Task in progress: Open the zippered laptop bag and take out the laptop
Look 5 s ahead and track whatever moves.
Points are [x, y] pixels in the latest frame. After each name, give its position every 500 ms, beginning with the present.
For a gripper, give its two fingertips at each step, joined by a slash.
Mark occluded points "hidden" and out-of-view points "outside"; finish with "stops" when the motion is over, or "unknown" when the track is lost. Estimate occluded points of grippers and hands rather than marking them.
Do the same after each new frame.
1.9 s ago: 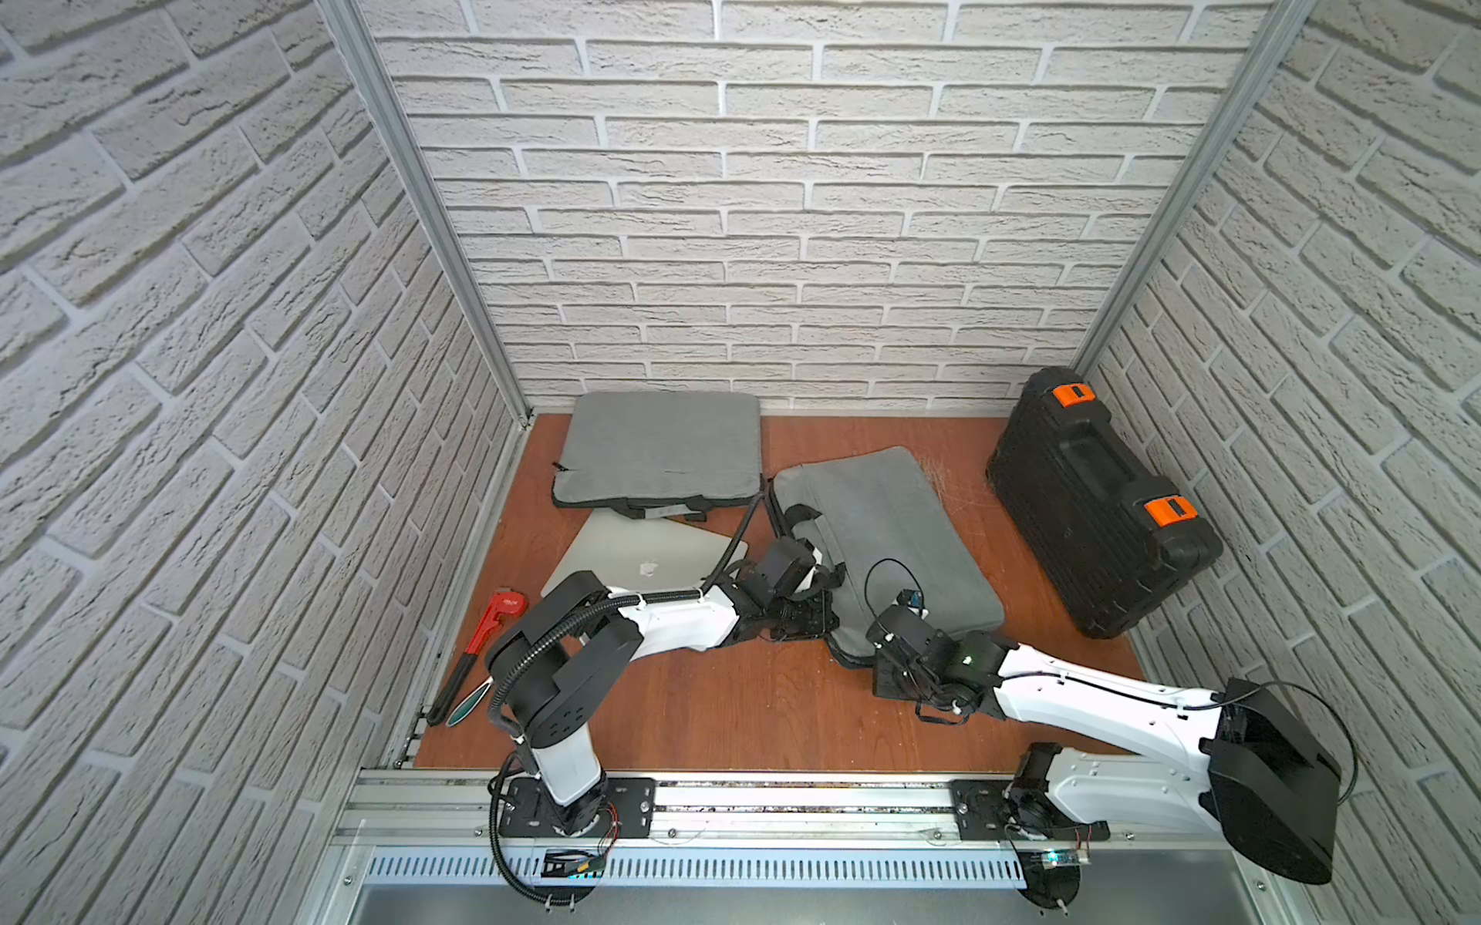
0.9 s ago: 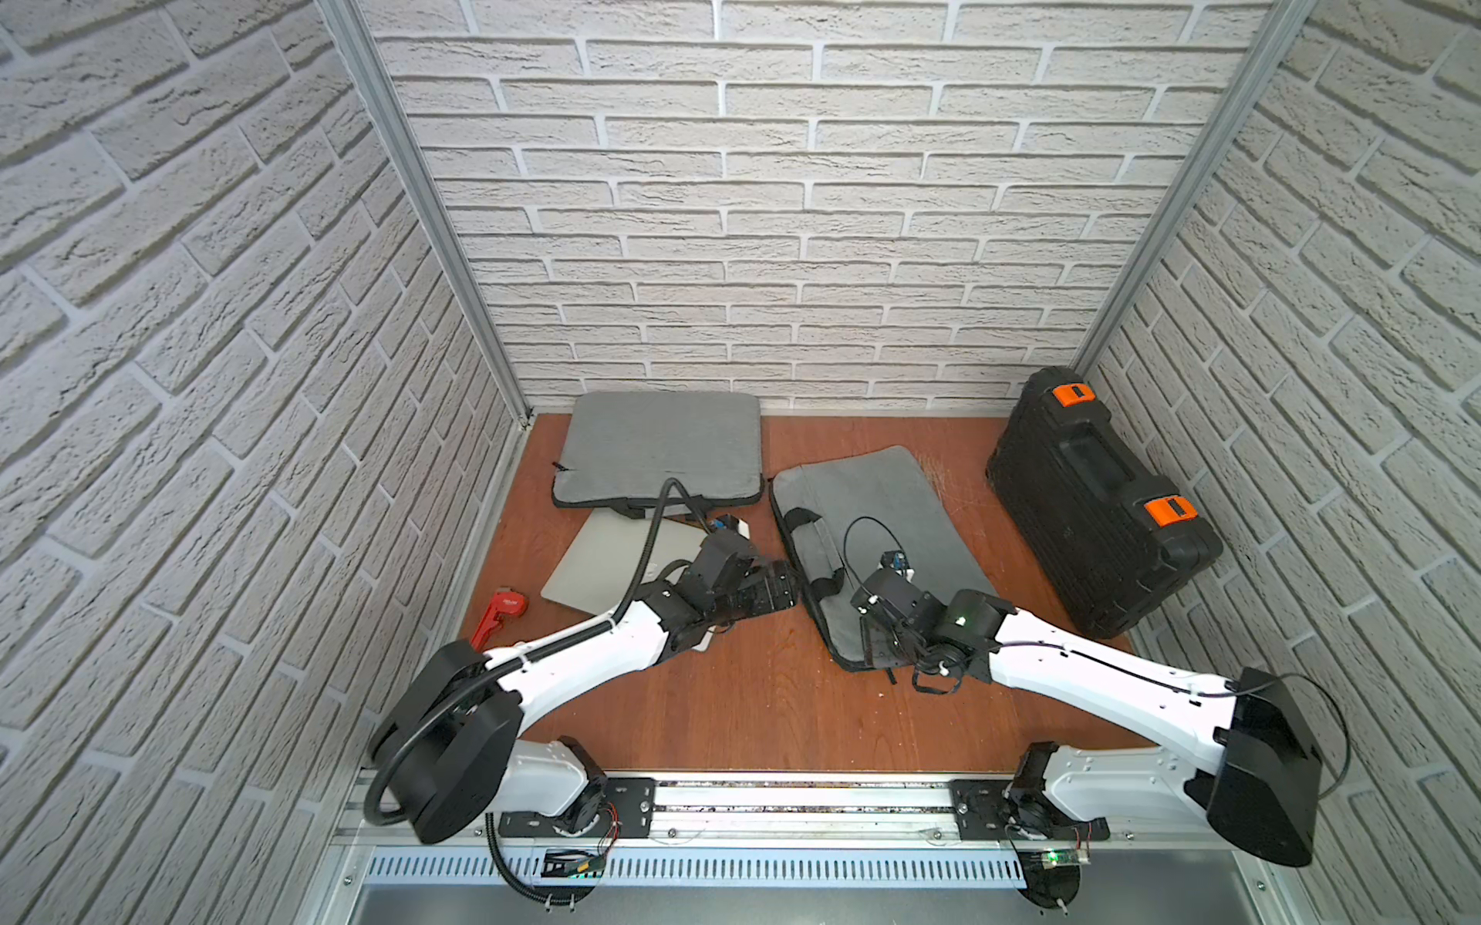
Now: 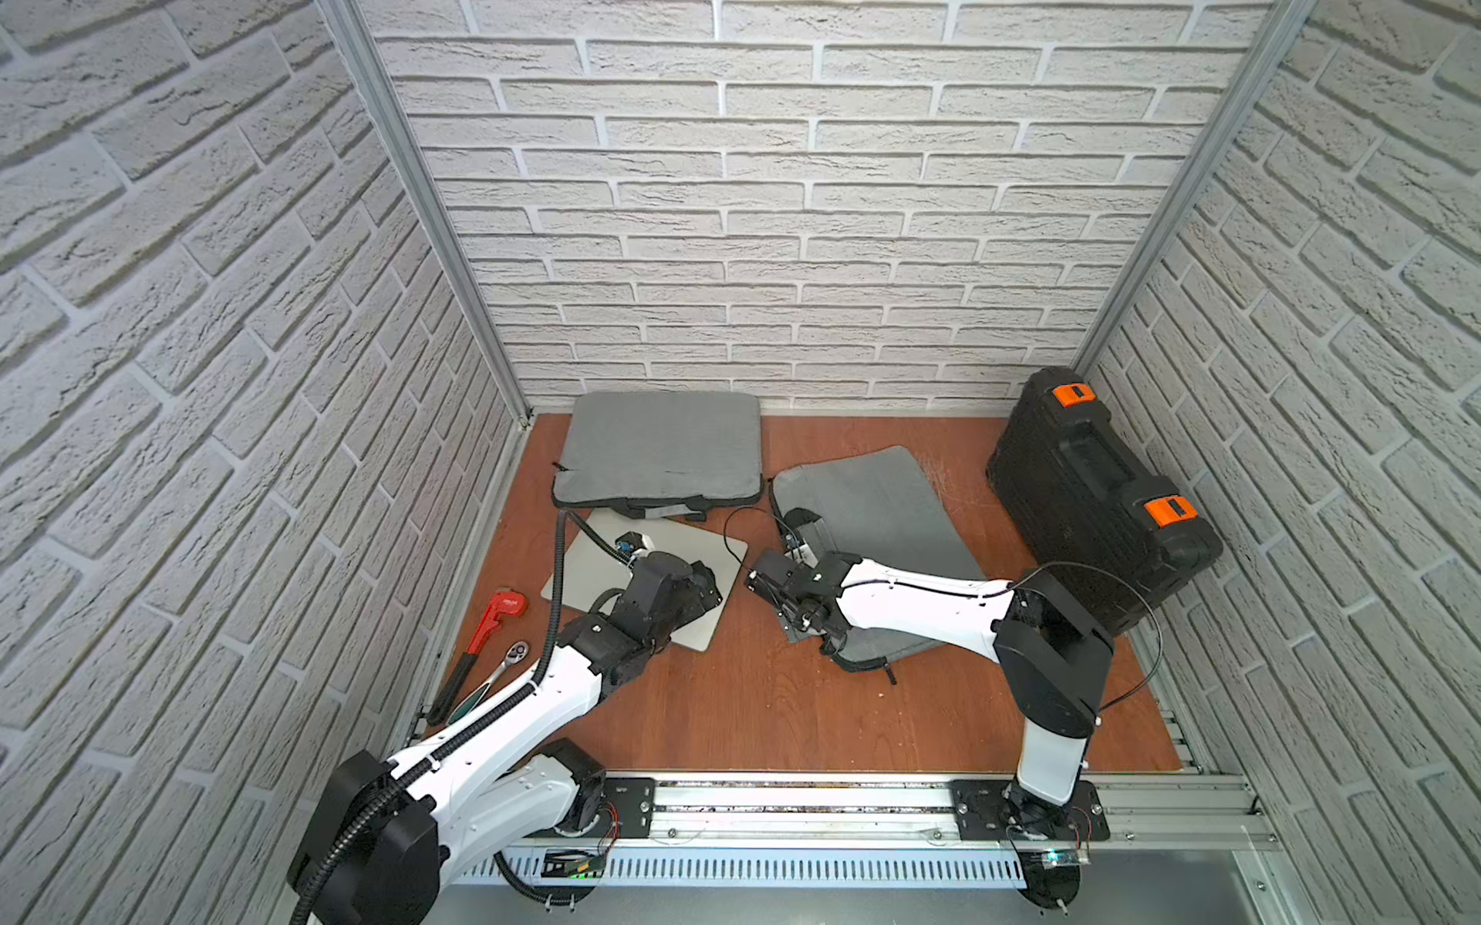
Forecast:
silver laptop: hidden hidden hidden hidden hidden hidden hidden hidden [861, 546] [852, 546] [825, 548]
robot's left gripper: [662, 602]/[710, 574] [661, 603]/[709, 575] [656, 598]/[702, 570] [663, 583]/[708, 558] [719, 553]/[754, 533] [800, 555]/[819, 541] [831, 546]/[840, 535] [843, 534]/[846, 530] [838, 538]/[840, 534] [813, 546]/[816, 542] [784, 545]/[786, 540]
robot's right gripper: [801, 612]/[851, 590] [821, 603]/[855, 589] [840, 586]/[843, 585] [849, 561]/[852, 560] [859, 542]/[862, 541] [854, 543]/[857, 542] [850, 546]/[853, 545] [849, 550]/[852, 549] [845, 547]/[848, 546] stops

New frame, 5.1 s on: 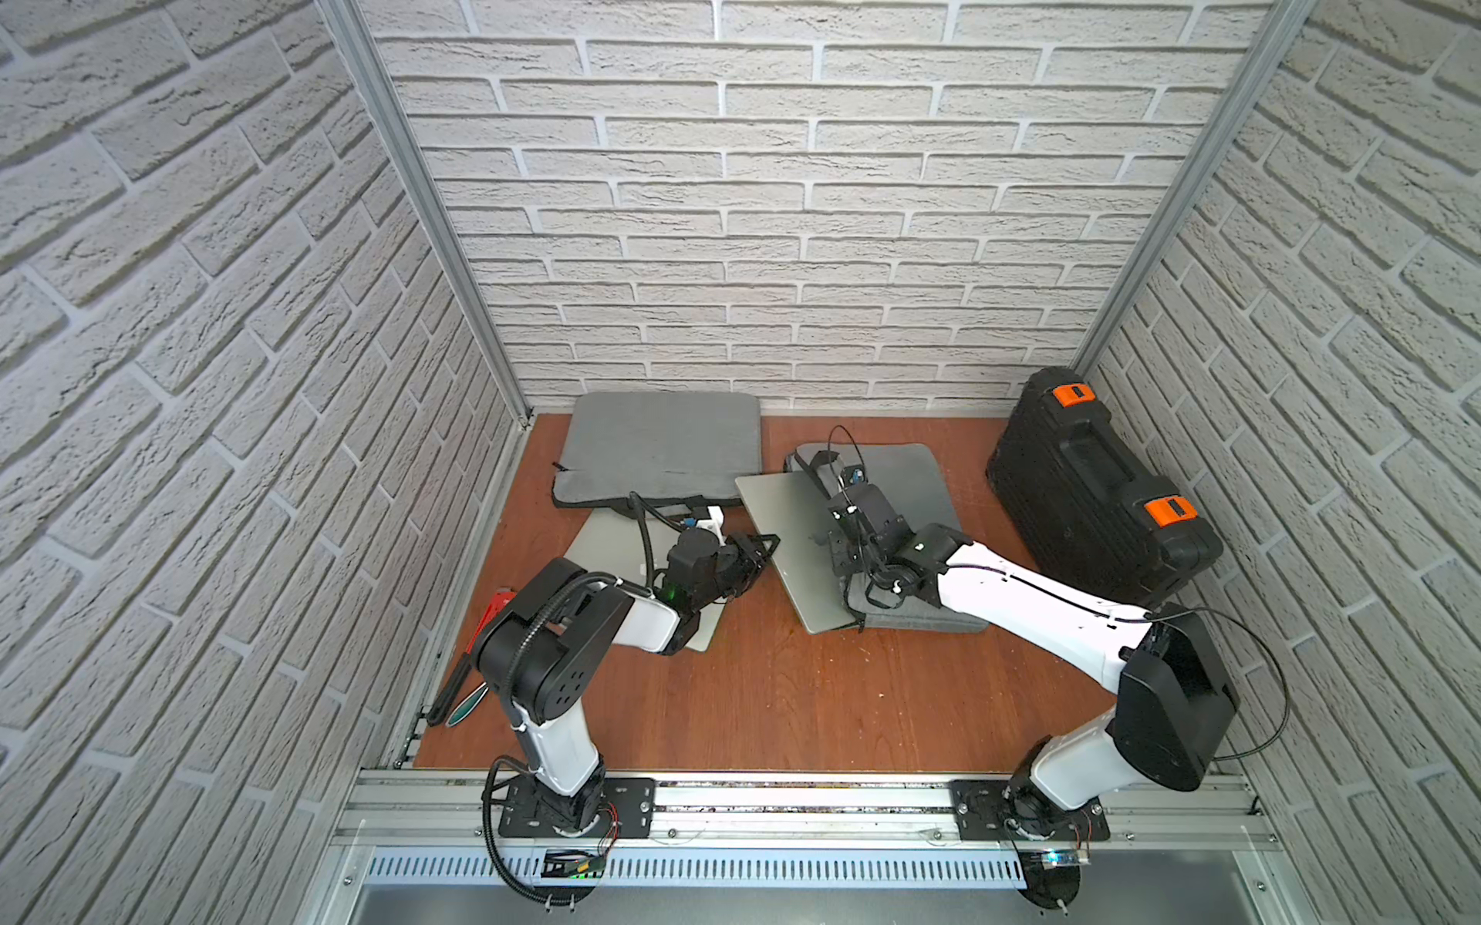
grey zippered laptop bag: [886, 534] [896, 521] [896, 502] [893, 490] [893, 486] [895, 486] [905, 482] stops
silver laptop: [819, 548] [790, 550] [773, 560] [775, 585] [778, 604] [793, 607] [813, 603] stops
robot's left gripper: [776, 544]/[779, 540] [743, 547]/[746, 542] [725, 555]/[728, 550] [726, 576]/[729, 571] [730, 594]/[733, 589] [746, 601]/[749, 596] [762, 594]/[766, 590] [776, 596]/[778, 591] [761, 610]/[769, 600] stops
robot's right gripper: [847, 535]/[851, 534] [856, 533]/[860, 533] [840, 508]/[843, 508] [837, 504]/[844, 503] [825, 503]/[854, 497] [833, 485]/[865, 480] [851, 501]/[884, 498] [861, 512]/[895, 511] [878, 612]/[911, 614] [875, 647]/[907, 651] [869, 654]/[898, 658]

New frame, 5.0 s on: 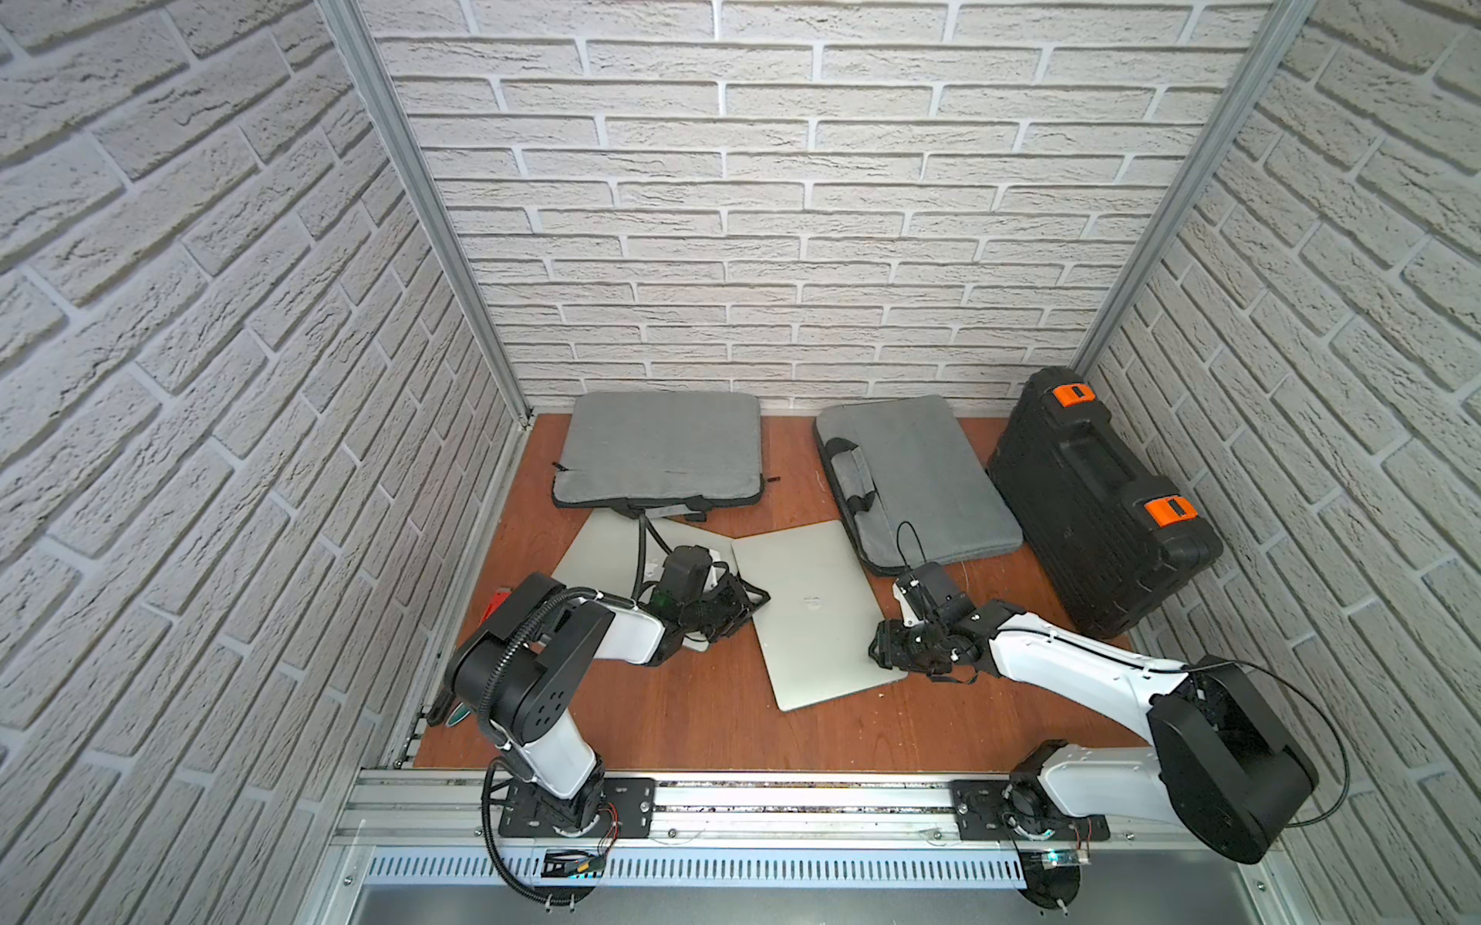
robot's left gripper: [759, 610]/[770, 599] [761, 603]/[775, 591] [765, 593]/[779, 582] [770, 587]/[788, 574] [761, 580]/[782, 566] [749, 569]/[770, 554] [745, 558]/[769, 544] stops
robot's right gripper: [869, 654]/[898, 658] [867, 656]/[894, 660] [863, 664]/[890, 668] [859, 684]/[887, 688] [855, 684]/[883, 688] [843, 675]/[870, 679] [839, 672]/[865, 676] [846, 652]/[878, 656] [894, 580]/[920, 585] [921, 583]/[936, 586] [920, 567]/[933, 569]

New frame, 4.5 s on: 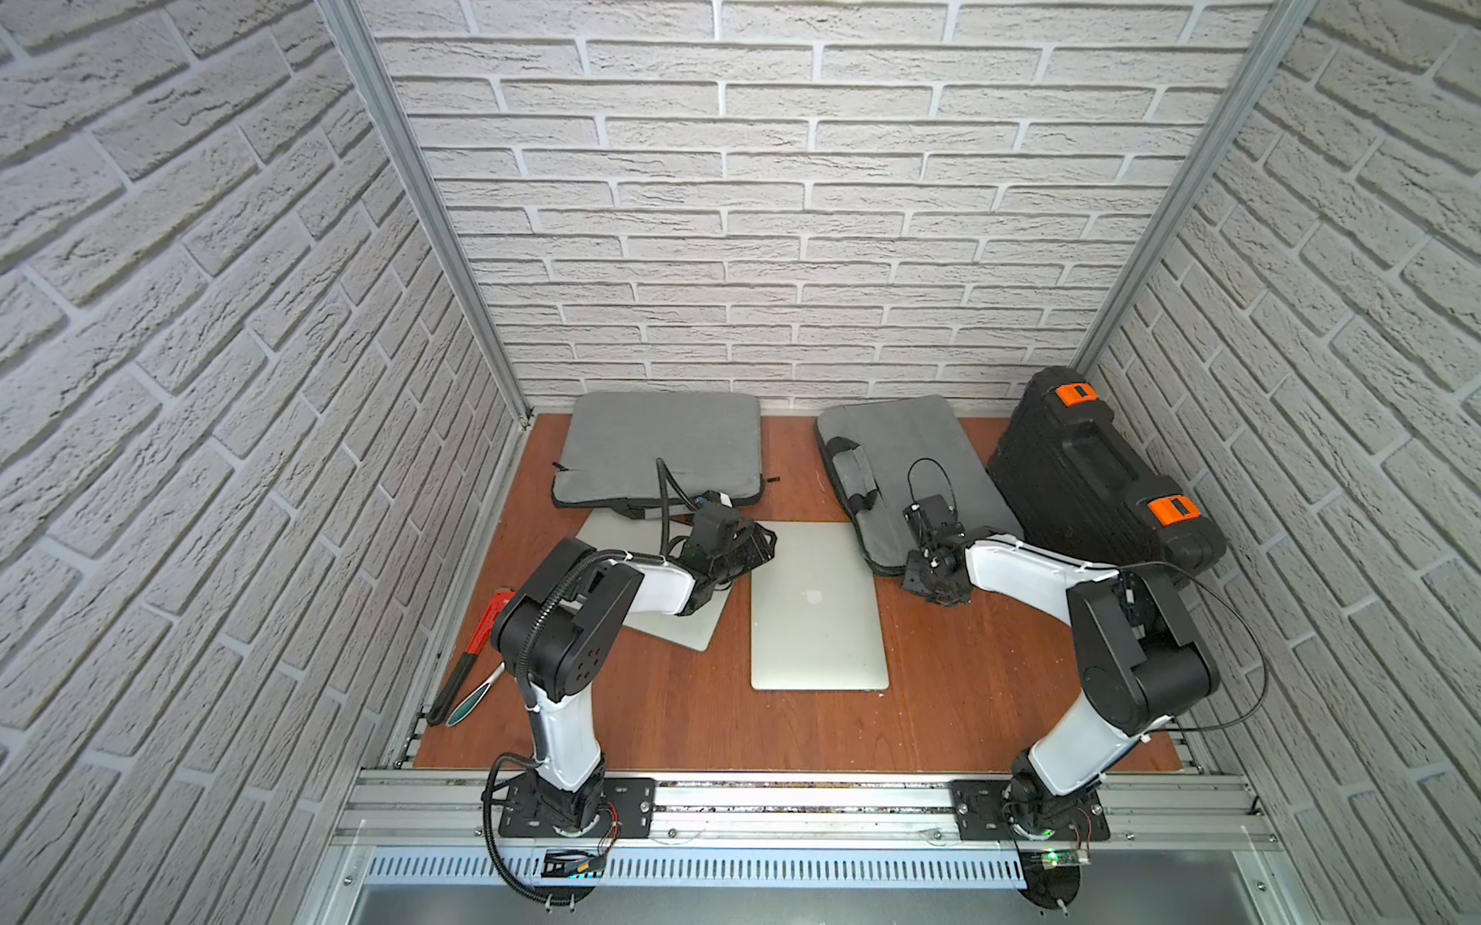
robot's left gripper: [748, 553]/[772, 539] [748, 557]/[772, 543] [746, 570]/[770, 556] [715, 578]/[747, 562] [660, 571]/[709, 547] [596, 582]/[651, 555] [569, 586]/[626, 559] [531, 601]/[580, 565] [535, 593]/[583, 557] stops
robot's right gripper: [921, 583]/[936, 587] [920, 567]/[933, 569] [920, 567]/[932, 569] [910, 573]/[934, 579] [922, 580]/[954, 586] [939, 576]/[1001, 585] [930, 577]/[992, 580] [902, 581]/[954, 587] [861, 616]/[904, 622] [831, 638]/[877, 643] [822, 653]/[868, 656]

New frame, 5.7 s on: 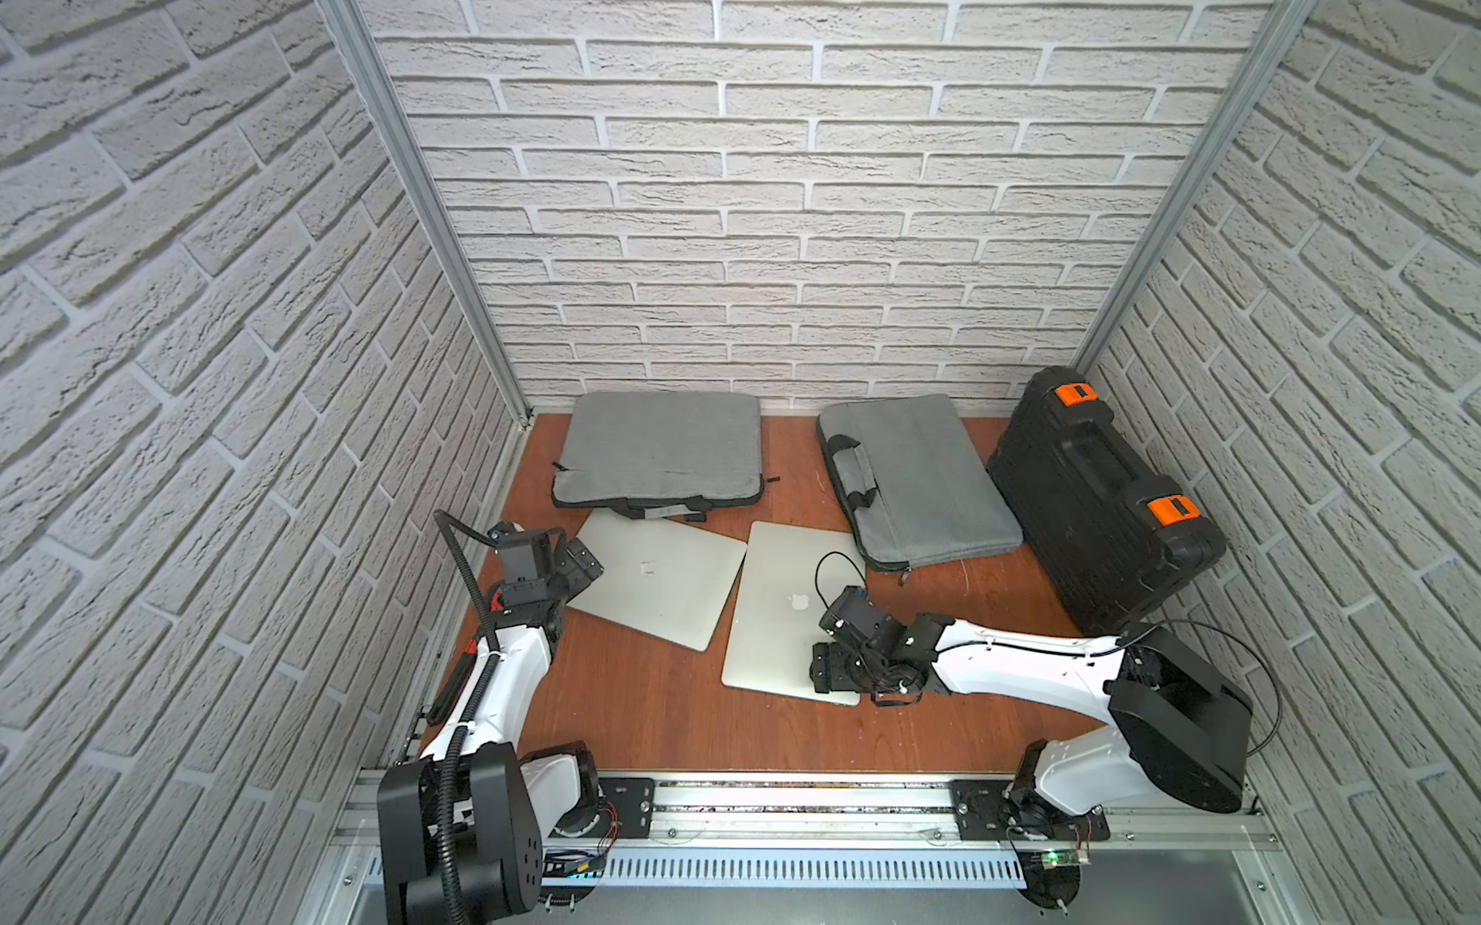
robot's right gripper: [810, 675]/[857, 676] [802, 685]/[853, 684] [797, 573]/[853, 568] [775, 544]/[820, 535] [769, 530]/[809, 526] [767, 529]/[801, 526] [770, 532]/[798, 527] [780, 537]/[804, 530] [785, 542]/[805, 532] [791, 548]/[809, 539] [793, 554]/[810, 546]

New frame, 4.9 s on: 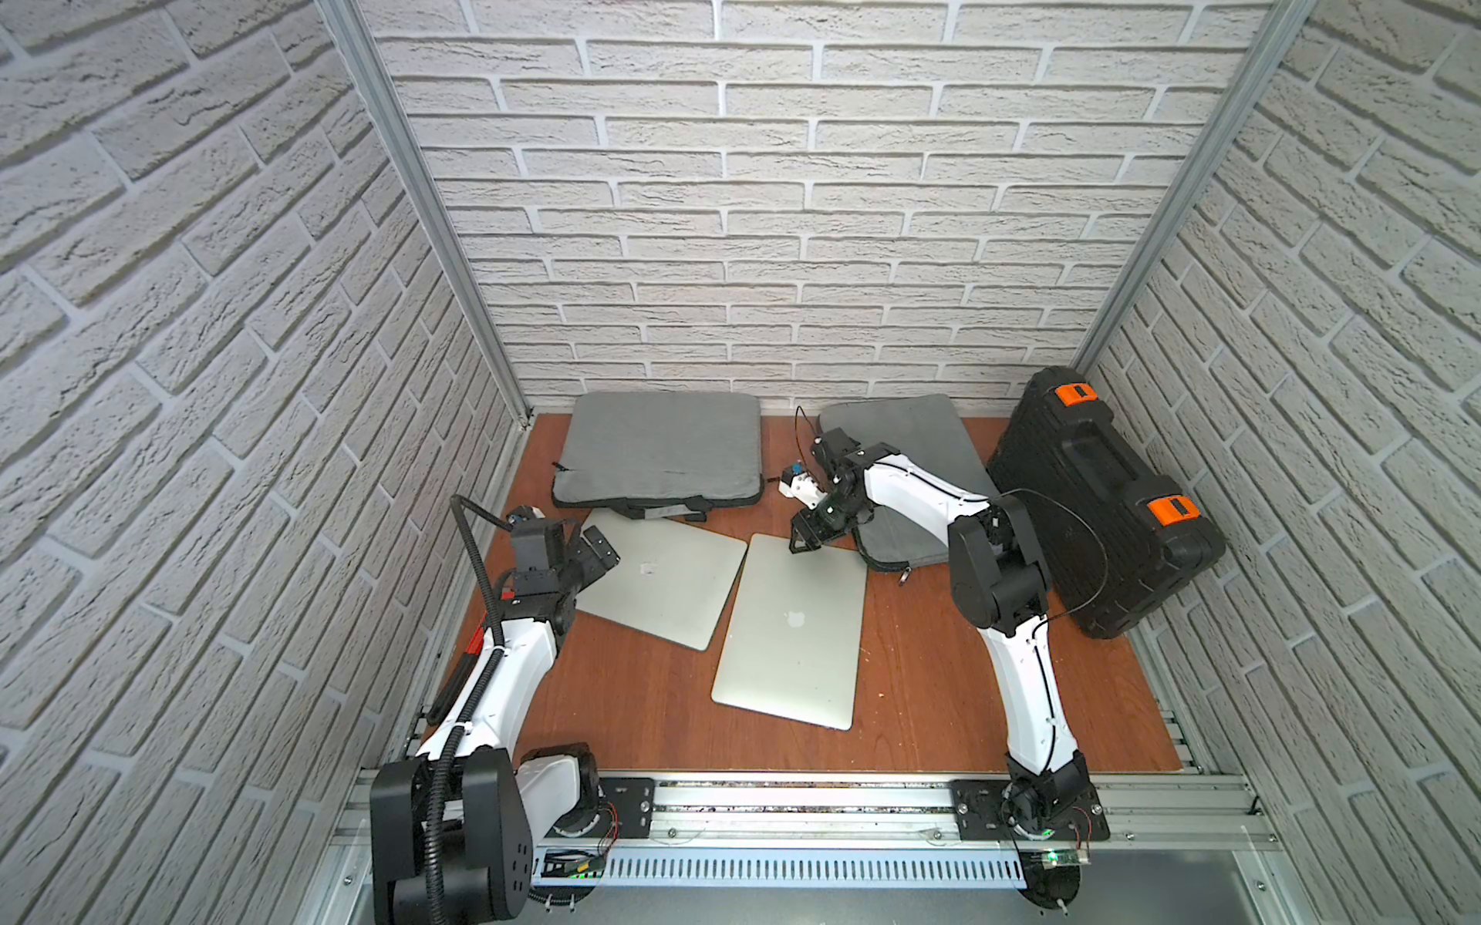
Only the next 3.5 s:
robot's left gripper: [556, 572]/[604, 540] [556, 572]/[604, 540] [553, 571]/[601, 538] [528, 574]/[580, 540] [537, 585]/[598, 564] [532, 583]/[591, 568] [555, 564]/[610, 555] [560, 536]/[614, 529]
robot's right gripper: [792, 553]/[810, 545] [784, 576]/[801, 569] [789, 569]/[807, 561] [862, 570]/[891, 559] [930, 588]/[991, 576] [940, 574]/[1000, 565] [923, 551]/[979, 540] [930, 549]/[982, 543]

